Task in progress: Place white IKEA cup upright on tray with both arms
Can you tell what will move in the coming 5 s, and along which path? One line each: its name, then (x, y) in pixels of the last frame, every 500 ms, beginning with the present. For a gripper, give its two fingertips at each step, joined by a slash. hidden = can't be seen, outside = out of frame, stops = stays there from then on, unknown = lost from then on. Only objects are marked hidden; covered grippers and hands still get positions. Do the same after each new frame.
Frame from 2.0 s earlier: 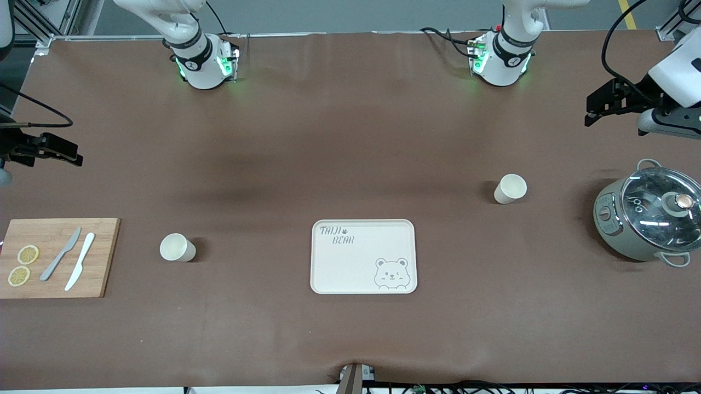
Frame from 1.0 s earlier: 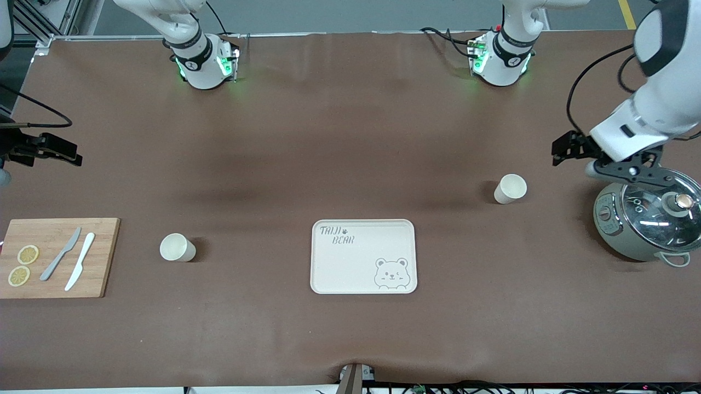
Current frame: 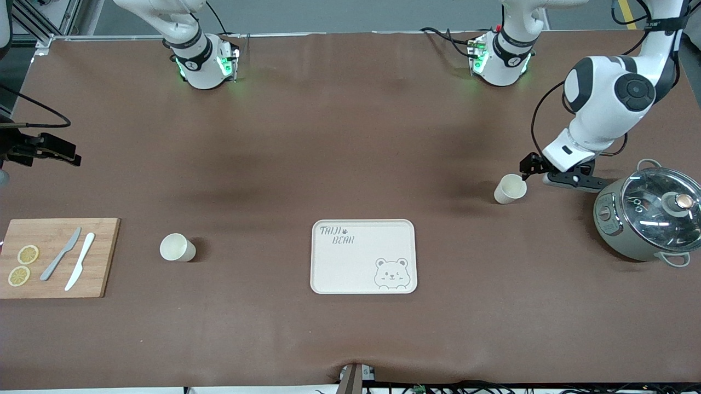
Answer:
white cup: (510, 188) (510, 188) (510, 188) (510, 188) (512, 188) (515, 190) (507, 199) (485, 212) (457, 223) (418, 227) (396, 234)
robot's left gripper: (524, 179)/(557, 184) (519, 183)/(550, 188) (513, 187)/(542, 192) (510, 189)/(539, 193) (515, 191)/(533, 194) (524, 194)/(525, 194) (517, 205)/(519, 205) (493, 215)/(494, 215) (470, 228)/(472, 228) (421, 230)/(423, 230) (403, 236)/(405, 236)
robot's right gripper: (35, 162)/(78, 162) (36, 163)/(80, 163) (42, 164)/(85, 163) (62, 184)/(104, 181) (100, 223)/(137, 219) (119, 242)/(153, 234) (142, 254)/(174, 244) (138, 259)/(168, 245) (141, 263)/(170, 248) (147, 266)/(175, 252) (150, 266)/(178, 252)

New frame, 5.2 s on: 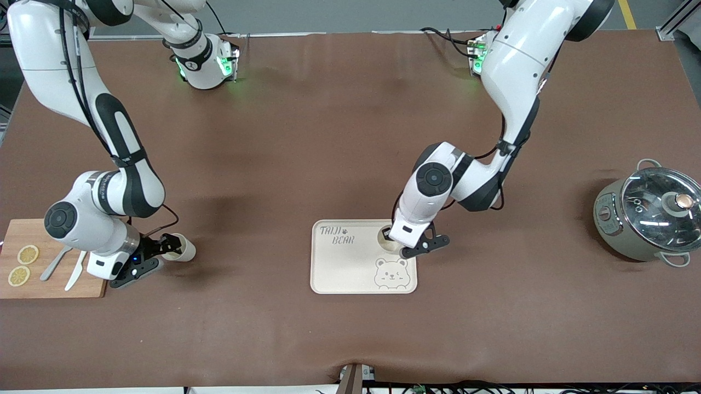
white cup: (177, 247) (177, 247) (179, 249) (181, 250) (188, 252) (222, 251) (275, 246) (304, 245) (326, 247) (333, 247) (335, 247)
robot's left gripper: (398, 239)/(399, 238) (392, 240)/(393, 239) (390, 242)/(399, 240) (384, 244)/(411, 236) (392, 239)/(421, 228) (405, 241)/(435, 230) (456, 255)/(489, 246) (512, 260)/(547, 254) (557, 241)/(598, 241) (569, 199)/(614, 200) (586, 147)/(637, 149)
robot's right gripper: (151, 266)/(179, 252) (160, 264)/(175, 256) (169, 261)/(171, 260) (170, 261)/(171, 260) (175, 257)/(177, 256) (210, 255)/(211, 255) (265, 243)/(266, 243) (301, 242)/(302, 243) (318, 247)/(319, 247) (324, 247)/(325, 247) (325, 247)/(326, 248)

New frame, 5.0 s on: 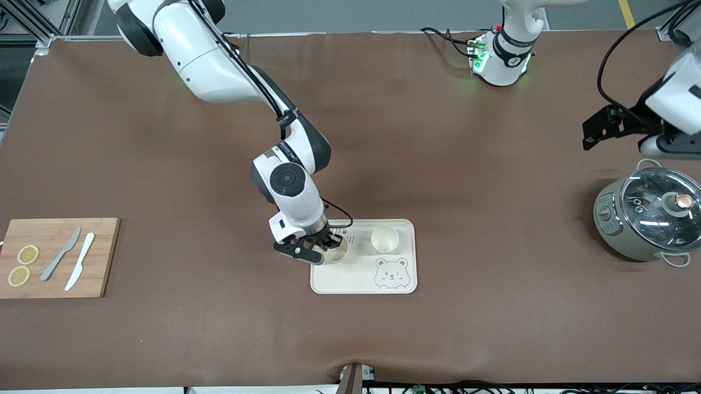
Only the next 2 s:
robot's left gripper: (586, 148)/(636, 150) (572, 140)/(621, 143) (574, 138)/(620, 140) (585, 140)/(631, 144) (595, 141)/(645, 144)
robot's right gripper: (325, 247)/(326, 247) (326, 247)/(328, 247) (321, 247)/(330, 250) (308, 246)/(336, 254) (286, 226)/(318, 235)

